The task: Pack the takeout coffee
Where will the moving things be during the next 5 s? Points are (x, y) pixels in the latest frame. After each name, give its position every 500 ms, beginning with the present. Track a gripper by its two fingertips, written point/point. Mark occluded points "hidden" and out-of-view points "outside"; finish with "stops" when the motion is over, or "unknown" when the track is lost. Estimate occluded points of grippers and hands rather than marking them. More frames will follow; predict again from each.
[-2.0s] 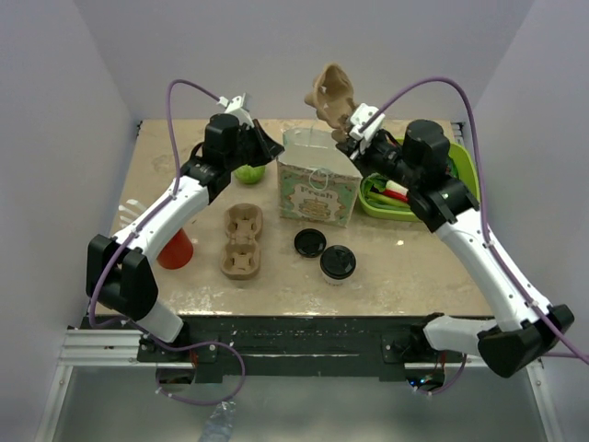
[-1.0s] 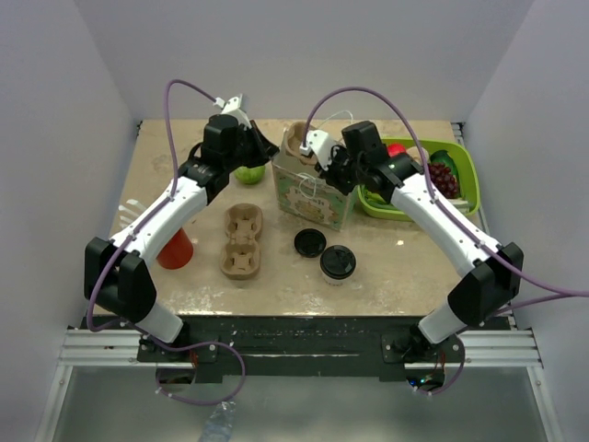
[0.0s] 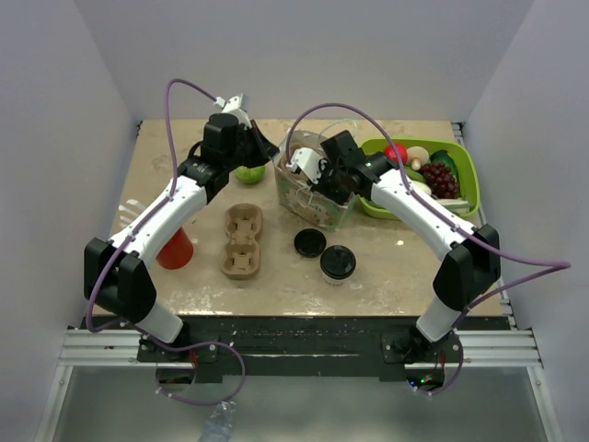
robot's right gripper: (330, 195)/(331, 194) (328, 204)/(336, 188) (321, 177)/(337, 156) (318, 166)/(348, 145) (338, 151)/(376, 137) (318, 162)/(351, 147) (303, 171)/(327, 160) (307, 174)/(323, 165) (310, 155)/(331, 145) (308, 180)/(319, 175) (308, 213)/(316, 207)

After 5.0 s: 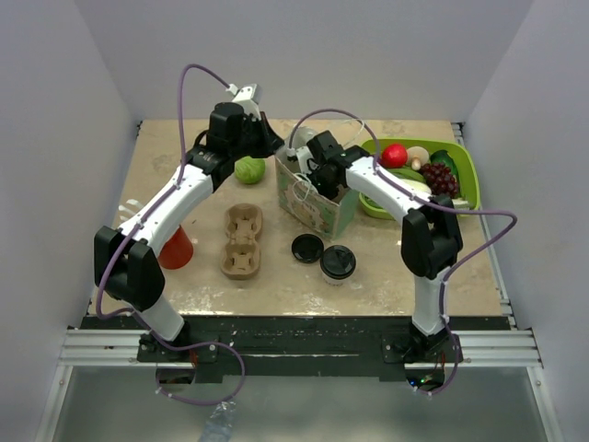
green printed paper bag: (316, 183) (318, 183) (320, 182) (316, 184) (314, 190) (312, 188) (311, 188) (309, 187) (306, 185) (302, 183) (298, 182)
robot's left gripper: (283, 141)/(283, 141) (283, 144)/(283, 144) (282, 145)/(282, 145) (281, 144)/(281, 144) (281, 144)/(281, 144) (279, 144)/(279, 144) (279, 144)/(279, 144) (276, 143)/(276, 143) (271, 144)/(271, 144) (263, 144)/(263, 144) (258, 145)/(263, 144)
robot's right gripper: (308, 212)/(316, 206) (311, 221)/(318, 216) (316, 206)/(328, 198) (300, 195)/(316, 181) (290, 179)/(313, 161) (298, 171)/(326, 154) (300, 166)/(330, 150) (320, 165)/(353, 154) (350, 169)/(386, 168) (341, 201)/(375, 197) (354, 240)/(384, 232)

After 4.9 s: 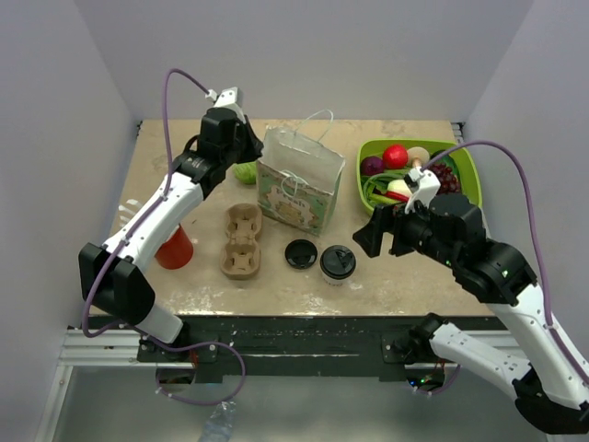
white coffee cup with black lid: (338, 264) (338, 264) (338, 264) (338, 264) (338, 264) (338, 264) (338, 264) (337, 264) (338, 243) (330, 199) (304, 156)
robot's left gripper: (260, 145)/(262, 144) (250, 143)/(270, 139) (240, 142)/(271, 136) (229, 144)/(262, 138) (229, 145)/(262, 140) (229, 146)/(262, 140) (229, 147)/(262, 141) (229, 147)/(262, 141) (229, 147)/(262, 141) (231, 143)/(261, 137) (245, 145)/(261, 143)
robot's right gripper: (354, 234)/(384, 226) (342, 268)/(368, 257) (341, 257)/(368, 253) (347, 256)/(359, 254) (349, 251)/(357, 250) (349, 252)/(355, 251) (350, 254)/(353, 253) (350, 253)/(350, 253) (356, 236)/(356, 236) (361, 192)/(361, 192) (328, 149)/(329, 149)

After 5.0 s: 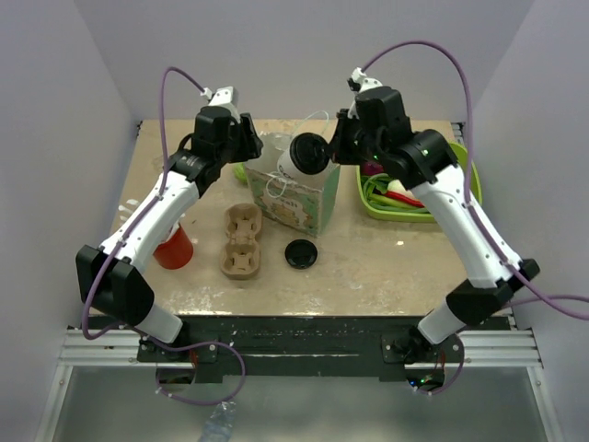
white coffee cup with black lid: (304, 156) (299, 149) (296, 148) (285, 149) (277, 151) (274, 156) (271, 160) (272, 167) (273, 172) stops
robot's left gripper: (245, 145)/(261, 143) (253, 145)/(257, 145) (254, 147)/(254, 147) (254, 154)/(254, 154) (234, 150)/(257, 142) (224, 141)/(254, 132) (237, 146)/(264, 139) (241, 151)/(265, 146) stops
robot's right gripper: (328, 149)/(329, 149) (322, 143)/(322, 143) (325, 134)/(325, 134) (310, 148)/(310, 148) (296, 144)/(296, 144) (290, 151)/(290, 151) (287, 156)/(287, 156) (284, 165)/(284, 165) (284, 170)/(284, 170) (282, 170)/(283, 170) (277, 169)/(286, 169)

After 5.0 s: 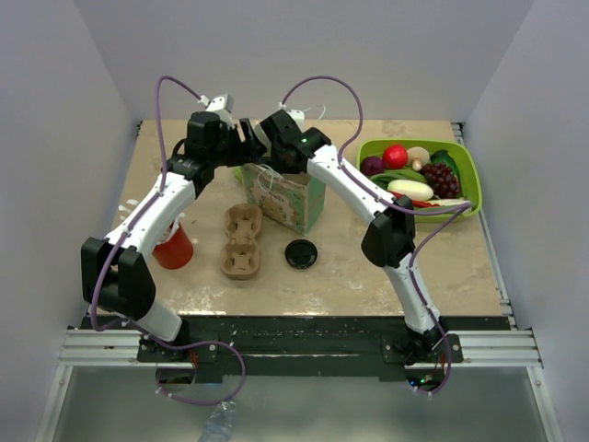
white coffee cup with black lid: (275, 174) (281, 182) stops
white wrapped straw: (150, 222) (150, 222) (150, 222) (150, 222) hidden (150, 222) (150, 222) (150, 222) (152, 212) hidden (155, 128)
white wrapped straw: (147, 227) (147, 227) (147, 227) (147, 227) hidden (147, 227) (147, 227) (147, 227) (171, 214) (199, 212) (214, 215)
robot's left gripper: (244, 152)/(265, 149) (245, 154)/(266, 151) (244, 153)/(266, 149) (223, 134)/(254, 128) (171, 193)/(200, 179) (167, 230)/(188, 220) (173, 229)/(184, 224) (174, 224)/(177, 223) (165, 220)/(165, 220) (122, 172)/(122, 172) (139, 159)/(139, 159)
robot's right gripper: (277, 168)/(286, 169) (276, 160)/(289, 160) (276, 138)/(292, 140) (284, 125)/(319, 122) (330, 157)/(367, 151) (338, 177)/(375, 169) (341, 178)/(379, 169) (343, 180)/(380, 172) (342, 184)/(379, 175) (355, 178)/(394, 171) (349, 180)/(387, 171)

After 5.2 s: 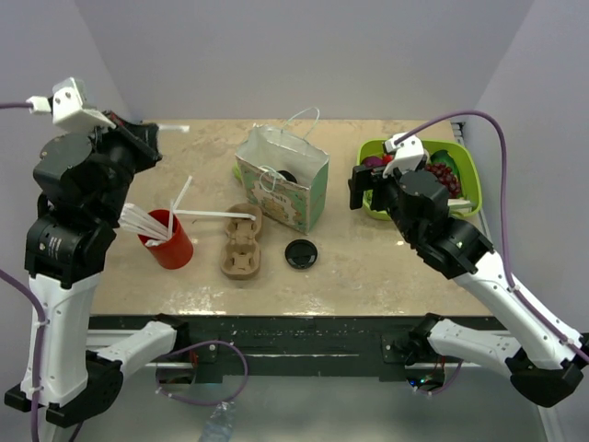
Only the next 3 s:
white wrapped straw: (155, 128) (279, 124) (280, 126) (249, 121) (249, 142) (274, 164) (277, 176)
robot's left gripper: (157, 122)/(157, 122) (265, 111)/(265, 111) (268, 118)/(268, 118) (227, 118)/(227, 118) (241, 133)/(241, 133) (269, 148)/(279, 148) (243, 135)/(275, 136)
robot's right gripper: (350, 179)/(389, 171) (358, 178)/(398, 172) (358, 178)/(398, 173) (360, 178)/(400, 172) (361, 179)/(401, 173) (359, 182)/(398, 176) (367, 177)/(407, 175)

